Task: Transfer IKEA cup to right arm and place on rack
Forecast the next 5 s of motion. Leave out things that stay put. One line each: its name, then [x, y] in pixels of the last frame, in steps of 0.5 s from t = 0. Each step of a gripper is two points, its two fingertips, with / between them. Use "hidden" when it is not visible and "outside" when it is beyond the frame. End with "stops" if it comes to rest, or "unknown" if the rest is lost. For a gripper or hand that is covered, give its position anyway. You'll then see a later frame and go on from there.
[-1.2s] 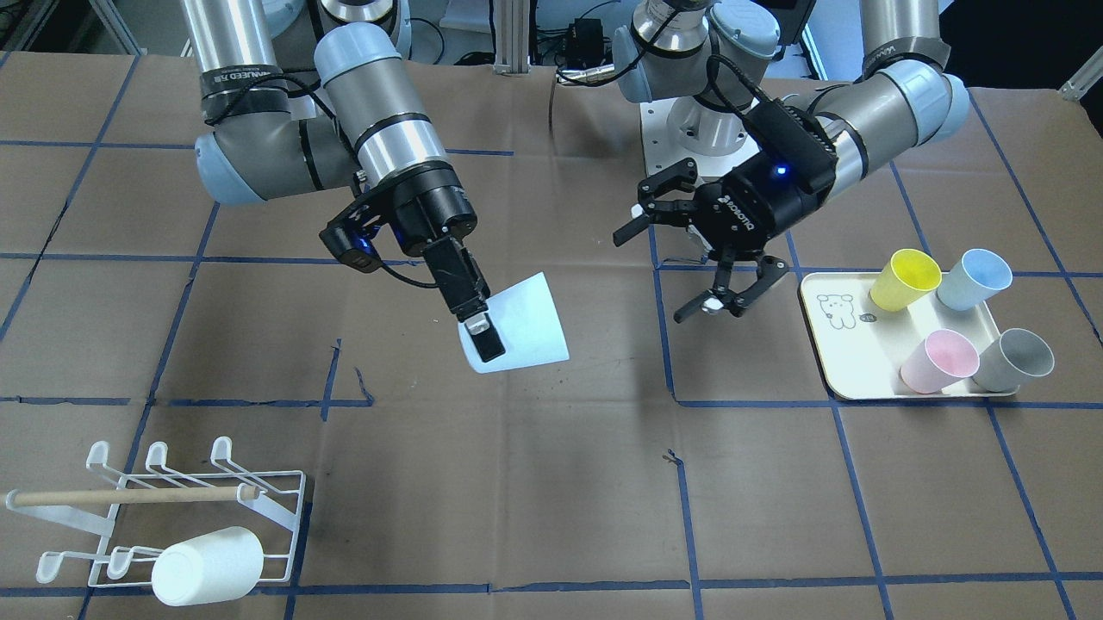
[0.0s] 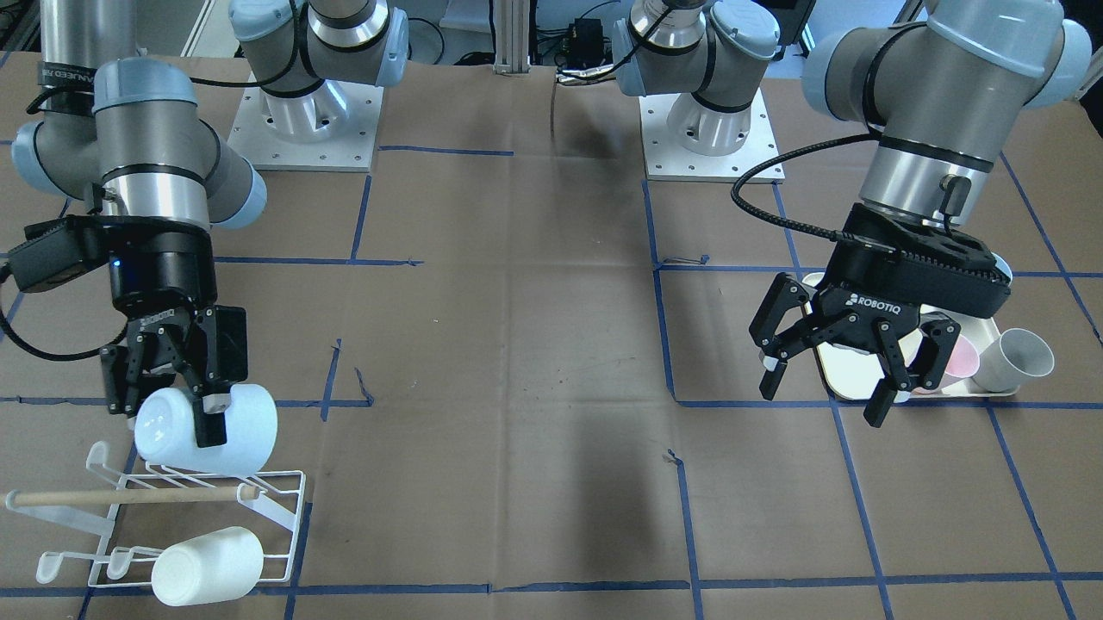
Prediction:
pale blue cup: [207, 427] hidden hidden hidden hidden hidden [50, 568] [84, 570] stops
robot's left gripper: [864, 420]/[768, 396] [823, 315]/[736, 309] [806, 242]/[722, 239] [801, 233]/[718, 229] [794, 231]/[713, 227] [792, 235]/[712, 232] [792, 243]/[712, 240] stops
robot's right gripper: [208, 446]/[157, 459] [77, 482]/[3, 486] outside outside outside [22, 609]/outside [52, 591]/outside [48, 584]/outside [25, 573]/outside [65, 525]/outside [201, 434]/[106, 436]

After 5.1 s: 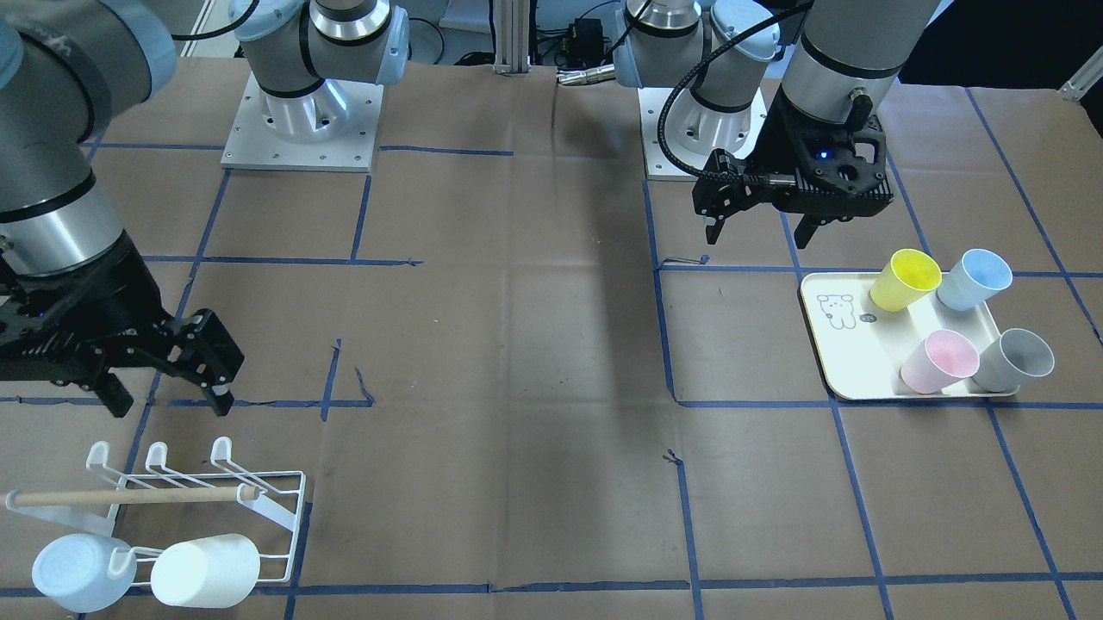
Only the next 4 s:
robot's right gripper: [223, 409]/[130, 411] [285, 288]/[195, 290] [321, 239]/[228, 235] [323, 201]/[235, 196] [316, 193]/[229, 190] stops

